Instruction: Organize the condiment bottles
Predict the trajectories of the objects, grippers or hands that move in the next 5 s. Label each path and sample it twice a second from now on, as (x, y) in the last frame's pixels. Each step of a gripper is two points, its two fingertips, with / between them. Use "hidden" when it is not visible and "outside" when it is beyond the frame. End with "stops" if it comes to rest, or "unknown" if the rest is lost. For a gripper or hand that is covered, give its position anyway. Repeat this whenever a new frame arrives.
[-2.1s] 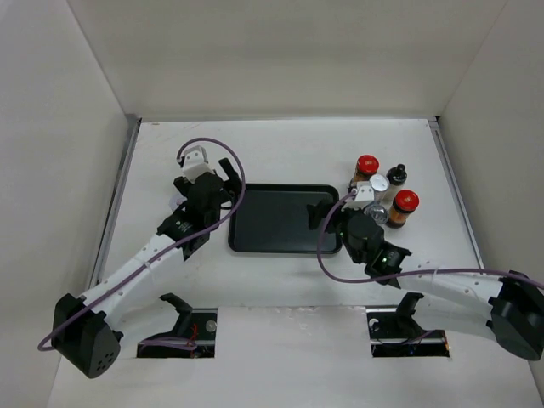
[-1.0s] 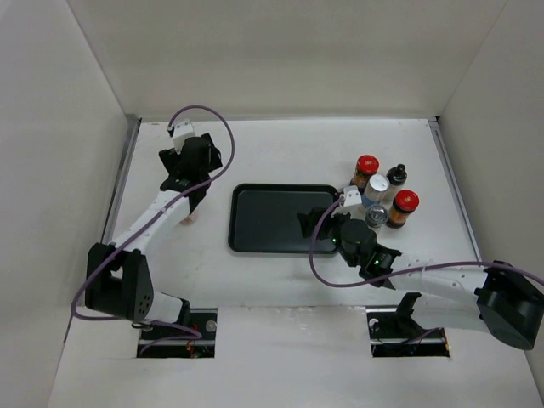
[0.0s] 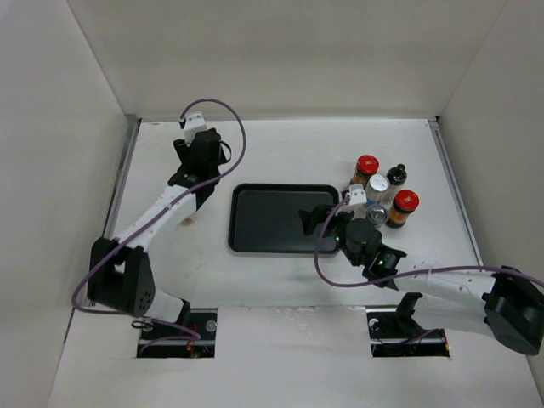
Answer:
grinder with clear dark lid: (372, 224) (372, 224) (372, 224) (372, 224) (372, 224) (360, 219) (317, 199) (287, 190) (274, 191) stops
robot's left gripper: (194, 156)/(212, 151) (232, 178)/(251, 176) (237, 183)/(256, 182) (229, 182)/(261, 181) (214, 169)/(246, 162) (234, 193)/(257, 193) (228, 198)/(250, 196) (199, 202)/(222, 192) (199, 204)/(221, 193) (209, 202)/(232, 195) (231, 203)/(256, 202)
robot's right gripper: (300, 210)/(322, 205) (318, 202)/(340, 202) (319, 201)/(340, 202) (331, 197)/(353, 199) (365, 200)/(395, 209) (361, 208)/(386, 215) (329, 186)/(351, 188) (268, 177)/(288, 175) (259, 177)/(283, 174) (328, 165)/(342, 167) (367, 176)/(396, 185)

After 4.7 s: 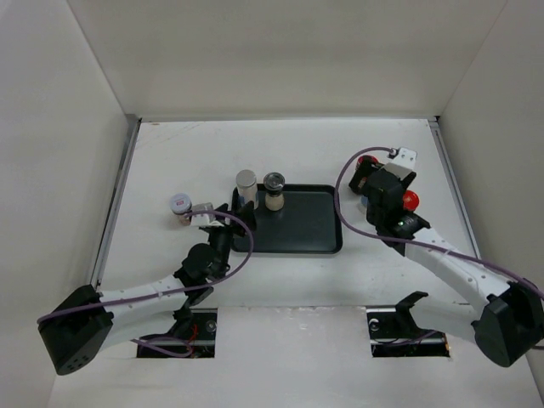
silver-lidded shaker with blue label: (374, 193) (374, 193) (371, 190) (327, 188) (297, 187) stops
red-lidded sauce jar: (364, 174) (364, 174) (364, 174) (364, 174) (364, 174) (364, 174) (364, 174) (364, 174) (342, 178) (325, 188) (325, 192)
robot's right gripper: (360, 168)/(388, 177) (365, 180)/(391, 188) (368, 181)/(388, 186) (313, 170)/(333, 170) (289, 178)/(308, 176) (309, 157)/(338, 159) (353, 158)/(380, 165) (355, 166)/(376, 171) (332, 168)/(355, 170) (315, 185)/(337, 185) (337, 167)/(366, 173)

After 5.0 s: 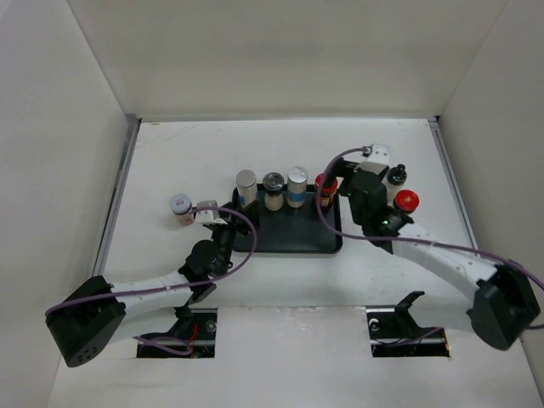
red-lidded sauce jar: (402, 209) hidden hidden (380, 208) (333, 214) (285, 223) (278, 227) stops
robot's left gripper: (231, 202)/(255, 200) (232, 202)/(256, 201) (232, 201)/(256, 200) (232, 202)/(256, 201) (228, 202)/(252, 200) (206, 200)/(233, 191) (178, 202)/(207, 187) (163, 206)/(188, 188) (169, 204)/(188, 190) (172, 206)/(190, 193) (175, 206)/(192, 195)
robot's right gripper: (331, 167)/(360, 172) (394, 195)/(421, 211) (393, 200)/(412, 211) (374, 202)/(396, 210) (311, 212)/(334, 210) (271, 227)/(292, 220) (260, 220)/(287, 211) (299, 208)/(326, 203) (301, 205)/(329, 201) (305, 202)/(332, 199) (308, 203)/(335, 200)

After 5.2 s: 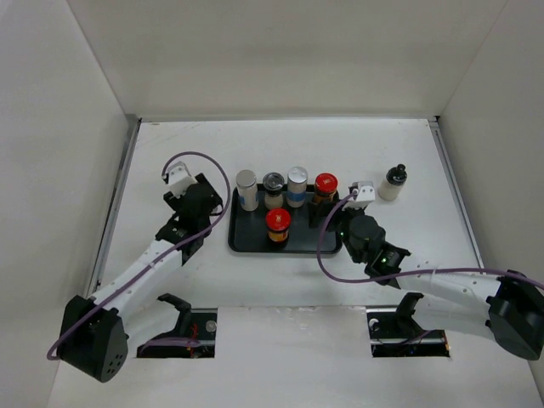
white bottle with black cap: (392, 184) (392, 184) (392, 184) (392, 184) (392, 184) (392, 184) (392, 184) (351, 209) (325, 226) (320, 230) (320, 230)
robot's left gripper: (190, 199)/(208, 190) (231, 208)/(251, 204) (232, 220)/(252, 217) (223, 206)/(253, 200) (184, 219)/(211, 205) (187, 217)/(213, 203) (190, 218)/(216, 204) (190, 217)/(215, 203) (188, 218)/(214, 203) (188, 219)/(215, 204) (174, 207)/(200, 187)
robot's right gripper: (309, 202)/(336, 200) (314, 200)/(341, 199) (321, 197)/(348, 197) (348, 185)/(356, 187) (388, 167)/(415, 180) (385, 159)/(411, 171) (389, 170)/(407, 177) (351, 192)/(372, 196) (312, 218)/(332, 217) (316, 202)/(345, 203) (357, 197)/(382, 209)

